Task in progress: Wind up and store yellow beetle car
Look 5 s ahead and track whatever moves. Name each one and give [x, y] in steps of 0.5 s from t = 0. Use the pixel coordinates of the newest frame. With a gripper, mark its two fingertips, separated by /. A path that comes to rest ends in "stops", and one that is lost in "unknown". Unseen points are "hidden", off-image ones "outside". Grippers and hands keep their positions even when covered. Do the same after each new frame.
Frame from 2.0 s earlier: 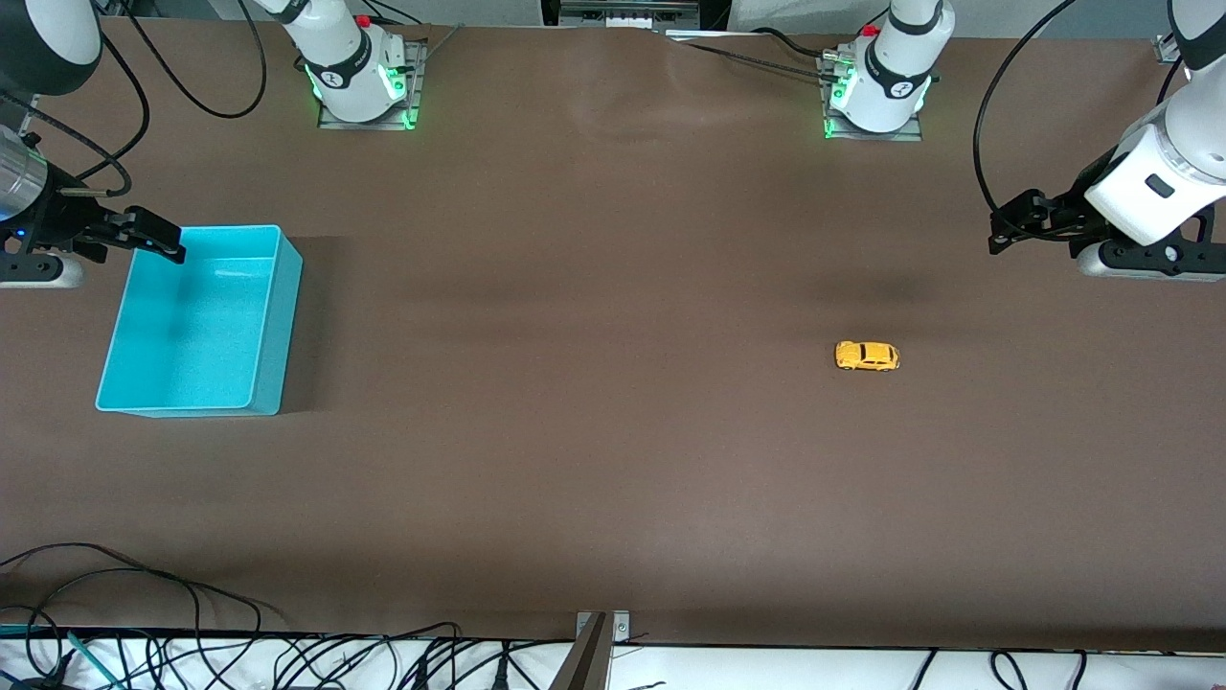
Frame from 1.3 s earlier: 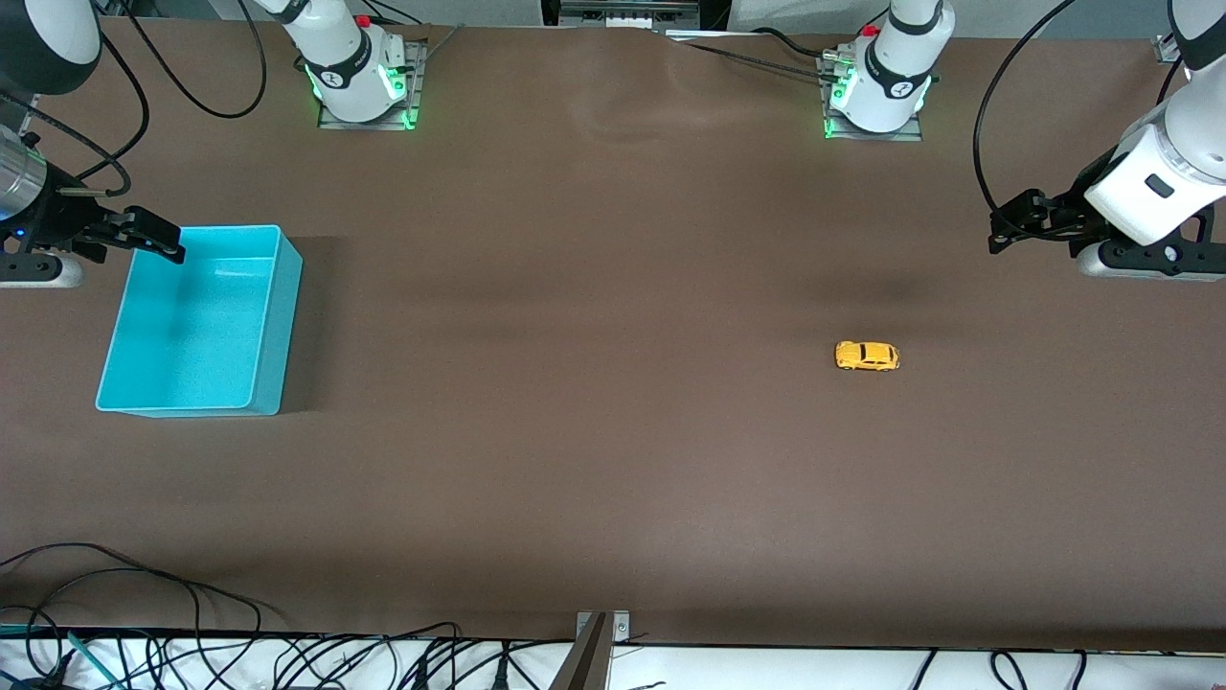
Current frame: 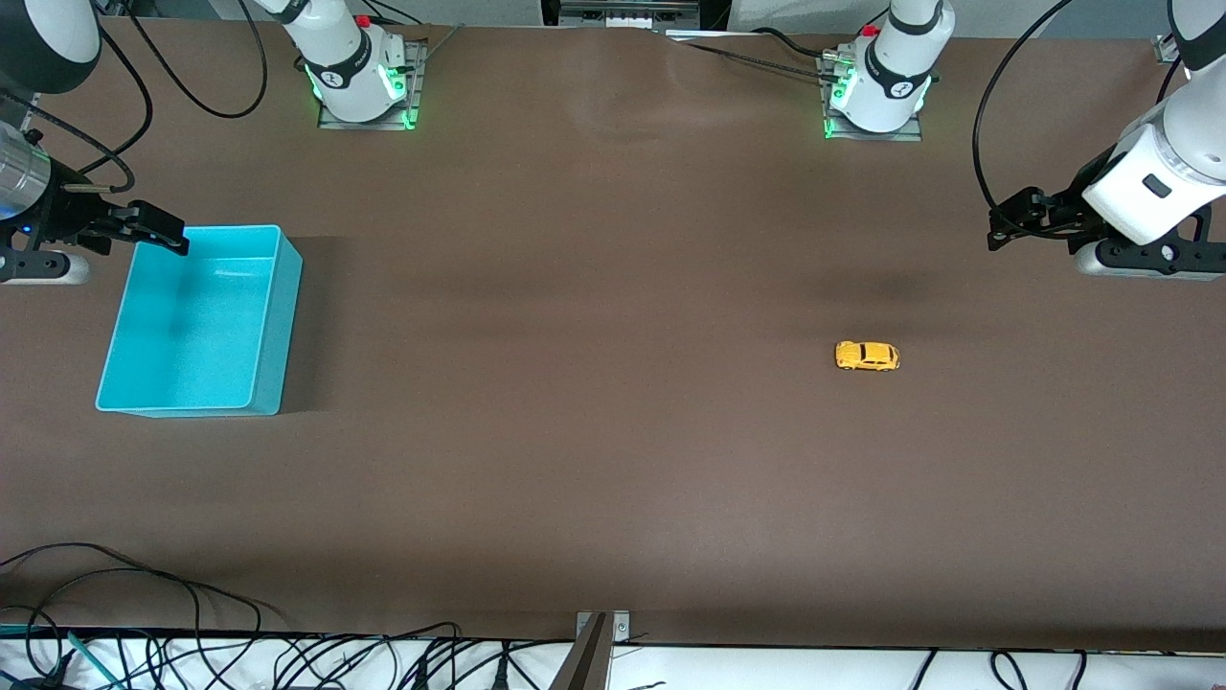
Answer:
robot's left gripper: [994, 241]/[1067, 245] [993, 241]/[1067, 245] [992, 237]/[1065, 241] [992, 235]/[1065, 239] [992, 235]/[1065, 239] [992, 234]/[1064, 238] [988, 232]/[1061, 237] [968, 230]/[1040, 242] [967, 253]/[1029, 285] [921, 299]/[966, 343] [878, 311]/[905, 358]

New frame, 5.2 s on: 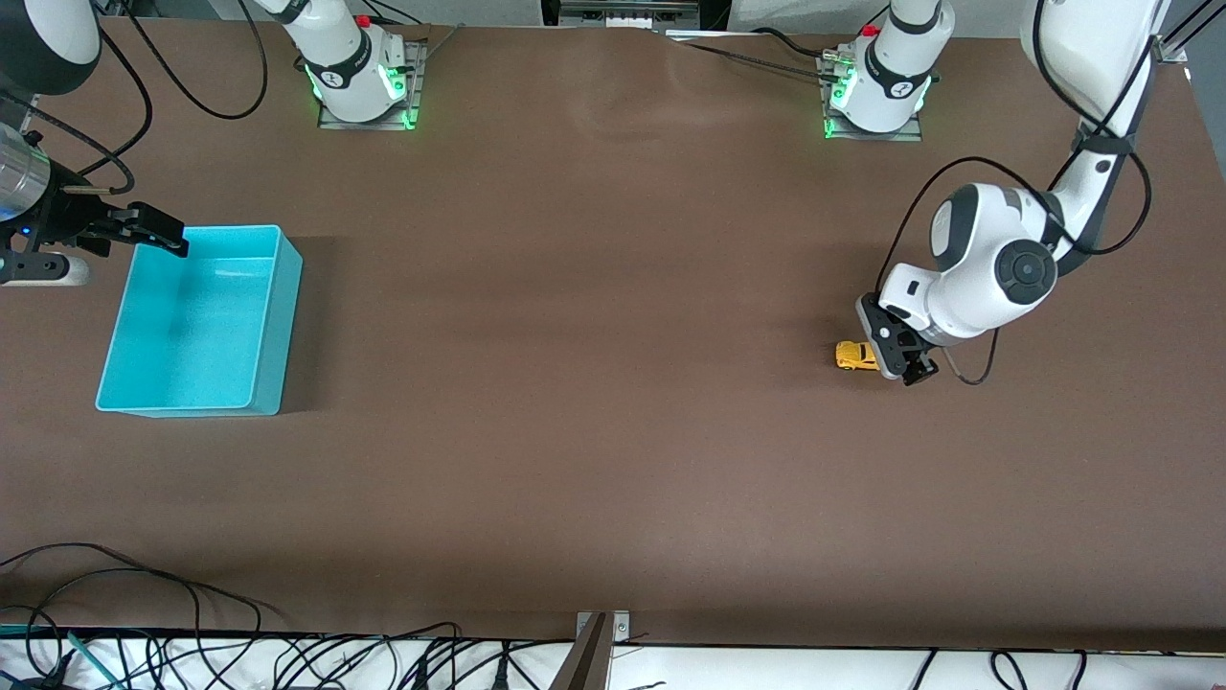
yellow beetle toy car: [866, 355] [866, 355] [866, 355] [866, 355] [885, 356] [926, 358] [965, 361] [977, 362] [955, 361] [767, 355] [580, 349]
robot's left gripper: [873, 322]/[892, 370] [869, 328]/[875, 376] [870, 333]/[875, 375] [868, 344]/[870, 367] [871, 344]/[873, 367] [919, 348]/[920, 370] [971, 353]/[973, 375] [981, 353]/[983, 376] [983, 350]/[987, 379] [991, 338]/[994, 386] [1008, 320]/[1013, 374]

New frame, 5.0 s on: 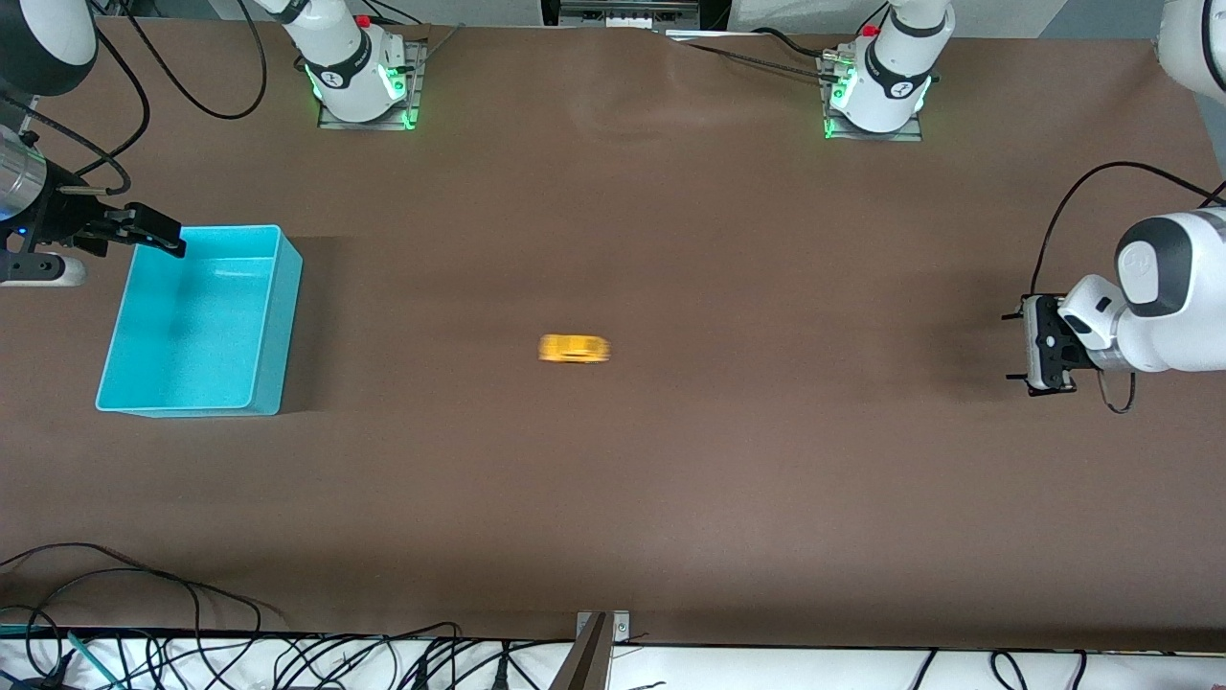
yellow beetle toy car: [575, 349] [495, 346] [415, 344] [339, 341] [339, 341] [339, 341] [339, 341] [339, 341] [339, 341] [322, 336] [305, 331]
robot's left gripper: [1009, 320]/[1014, 374] [1032, 294]/[1047, 352] [1039, 275]/[1074, 333] [972, 263]/[1032, 305] [966, 240]/[1040, 262] [1000, 231]/[1074, 247] stops
robot's right gripper: [108, 250]/[179, 250] [108, 250]/[178, 250] [122, 263]/[192, 255] [223, 339]/[272, 296] [284, 381]/[303, 329] [313, 365]/[326, 317] [335, 362]/[345, 314] [337, 364]/[344, 317] [334, 360]/[340, 322] [332, 357]/[336, 334] [302, 347]/[307, 323]

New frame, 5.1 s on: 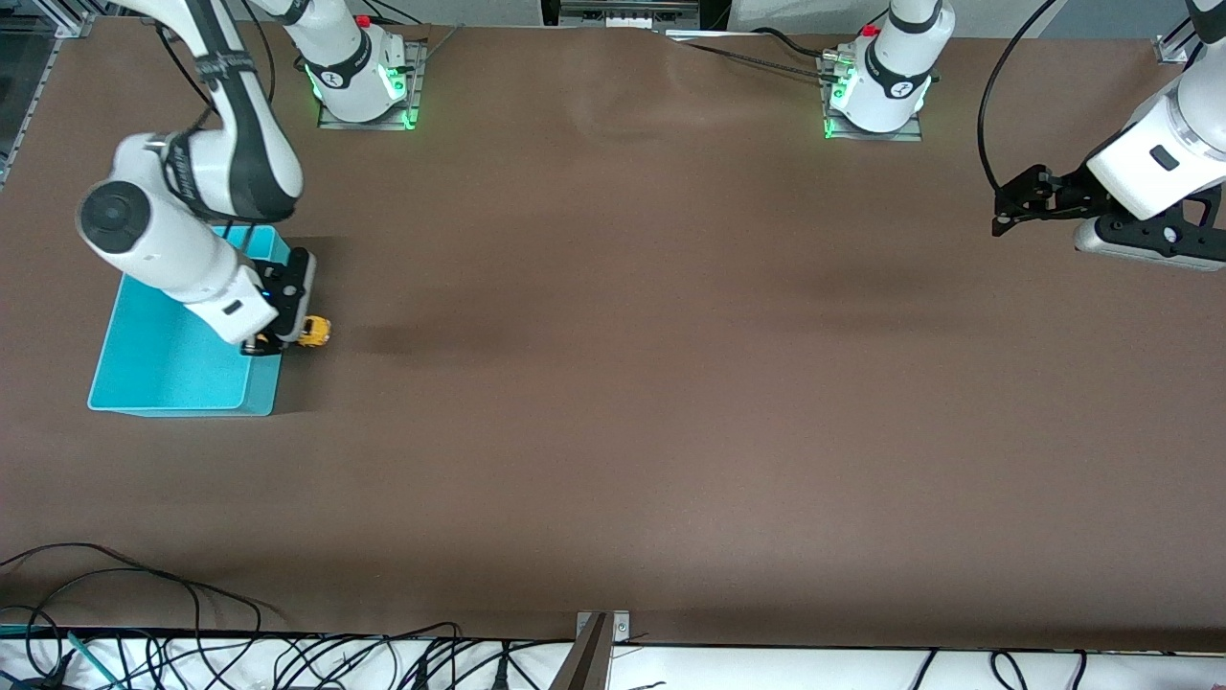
yellow beetle toy car: [301, 330] [221, 318] [205, 325] [201, 322] [208, 320] stops
robot's right gripper: [287, 341]/[293, 315] [183, 323]/[193, 299] [199, 337]/[208, 314] [193, 330]/[203, 309] [201, 329]/[211, 308] [201, 341]/[220, 304] [161, 344]/[190, 297] [83, 328]/[138, 290] [88, 314]/[155, 292] [111, 278]/[180, 272] [116, 272]/[185, 268]

